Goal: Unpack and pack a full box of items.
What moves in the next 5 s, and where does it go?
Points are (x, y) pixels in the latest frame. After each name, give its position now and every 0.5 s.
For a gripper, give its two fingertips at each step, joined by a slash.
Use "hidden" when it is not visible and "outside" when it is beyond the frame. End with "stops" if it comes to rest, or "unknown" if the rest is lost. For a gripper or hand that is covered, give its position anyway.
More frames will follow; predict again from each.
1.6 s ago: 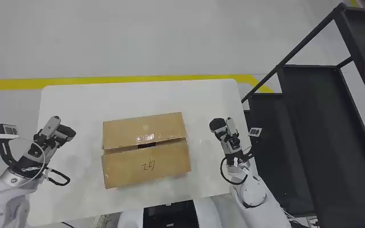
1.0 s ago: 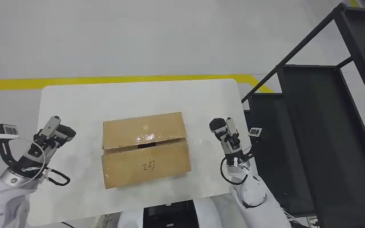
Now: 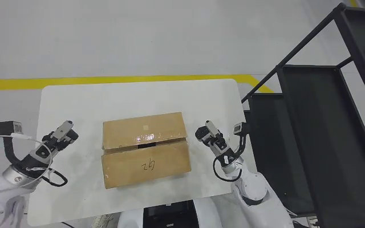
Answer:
brown cardboard box: (145, 150) (145, 150) (145, 150) (145, 150) (145, 150) (144, 155) (144, 159) stops
robot's left gripper: (74, 127)/(70, 123) (80, 139)/(72, 143) (80, 139)/(72, 143) (80, 139)/(72, 143) (80, 139)/(72, 143) (80, 139)/(72, 143) (80, 139)/(72, 143) (80, 139)/(72, 143) (93, 153)/(78, 158) (102, 170)/(93, 172) (106, 149)/(98, 145)
robot's right gripper: (209, 122)/(198, 129) (193, 153)/(197, 156) (194, 153)/(196, 156) (190, 148)/(193, 149) (186, 152)/(188, 148) (203, 180)/(193, 170) (191, 202)/(188, 189) (174, 213)/(181, 199) (171, 206)/(181, 193) (171, 207)/(180, 193) (175, 206)/(182, 193)

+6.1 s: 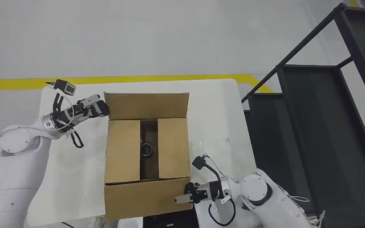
robot's left gripper: (111, 105)/(98, 96) (114, 109)/(119, 102) (114, 101)/(121, 94) (115, 106)/(131, 105) (115, 107)/(132, 107) (115, 107)/(131, 107) (114, 107)/(131, 107) (112, 108)/(128, 107) (111, 107)/(127, 106) (97, 103)/(103, 102) (84, 135)/(75, 133)
robot's right gripper: (176, 201)/(184, 191) (178, 197)/(186, 188) (178, 197)/(185, 188) (179, 196)/(186, 188) (175, 203)/(184, 193) (171, 213)/(183, 201) (167, 201)/(179, 192) (164, 193)/(179, 185) (160, 198)/(177, 187) (165, 209)/(174, 193) (143, 176)/(161, 168)

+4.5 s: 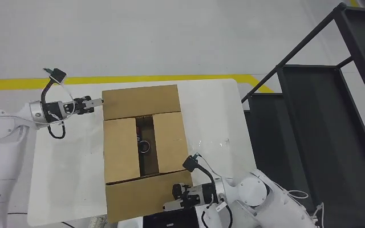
brown cardboard box: (146, 150) (146, 150) (146, 150) (146, 150) (145, 151) (142, 153) (140, 153) (138, 153) (138, 153) (139, 153) (141, 153)
robot's left gripper: (97, 103)/(103, 102) (84, 135)/(75, 133) (86, 143)/(76, 141) (86, 143)/(76, 141) (86, 143)/(76, 141) (84, 138)/(75, 136) (75, 133)/(60, 131) (51, 136)/(16, 138) (82, 137)/(59, 124) (87, 139)/(73, 125) (95, 141)/(90, 128)
robot's right gripper: (165, 209)/(174, 193) (143, 176)/(161, 168) (131, 161)/(154, 157) (131, 161)/(154, 157) (118, 163)/(145, 158) (100, 175)/(125, 165) (65, 200)/(93, 176) (50, 203)/(85, 181) (52, 208)/(87, 184) (76, 181)/(106, 164) (126, 159)/(146, 151)

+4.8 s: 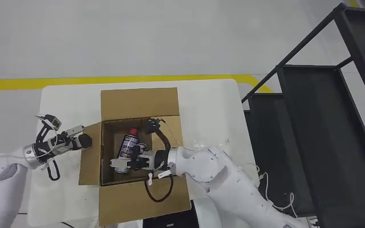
brown cardboard box: (140, 153) (143, 153) (142, 153) (141, 153) (141, 153) (141, 153) (142, 152) (145, 151) stops
robot's left gripper: (91, 140)/(82, 126) (96, 137)/(90, 125) (91, 135)/(76, 136) (135, 139)/(141, 144) (150, 134)/(160, 139) (151, 135)/(161, 139) (160, 131)/(168, 130) (180, 130)/(184, 135) (192, 129)/(197, 134) (183, 130)/(186, 137) (142, 139)/(146, 150)
robot's right gripper: (111, 164)/(134, 153) (133, 158)/(152, 151) (146, 153)/(162, 148) (173, 148)/(184, 148) (178, 150)/(188, 150) (178, 150)/(188, 150) (180, 164)/(187, 159) (182, 205)/(183, 186) (171, 190)/(180, 177) (188, 163)/(197, 161) (184, 146)/(196, 151)

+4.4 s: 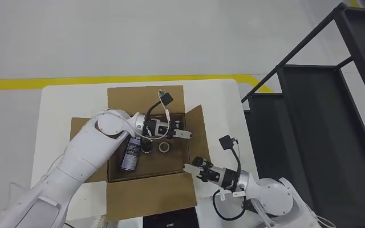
robot's left gripper: (186, 130)/(190, 136) (153, 137)/(156, 149) (104, 153)/(111, 157) (88, 156)/(95, 150) (104, 153)/(109, 147) (101, 144)/(97, 145) (102, 144)/(88, 152) stops
robot's right gripper: (184, 168)/(193, 164) (187, 150)/(198, 153) (185, 135)/(199, 141) (181, 136)/(199, 142) (176, 136)/(194, 143) (162, 142)/(182, 141) (127, 153)/(159, 150) (113, 161)/(147, 158) (113, 160)/(148, 157) (122, 150)/(156, 152) (128, 149)/(159, 151)

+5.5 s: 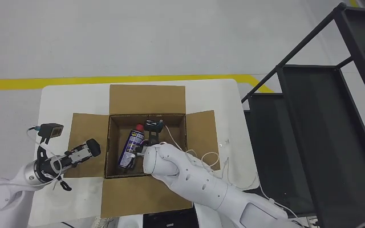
blue spray can with red cap: (132, 147) (132, 147) (132, 147) (132, 146) (132, 147) (138, 147) (148, 148) (155, 149) stops
hollow metal cylinder: (146, 145) (146, 145) (146, 145) hidden (150, 141) (172, 133) (202, 129) (227, 127) (230, 131) (224, 133) (223, 132)
robot's right gripper: (132, 146)/(163, 150) (135, 145)/(159, 149) (137, 144)/(158, 148) (140, 144)/(153, 146) (137, 140)/(152, 143) (165, 131)/(178, 134) (201, 128)/(208, 133) (233, 126)/(236, 134) (233, 126)/(237, 138) (223, 128)/(228, 140) (224, 127)/(229, 139)

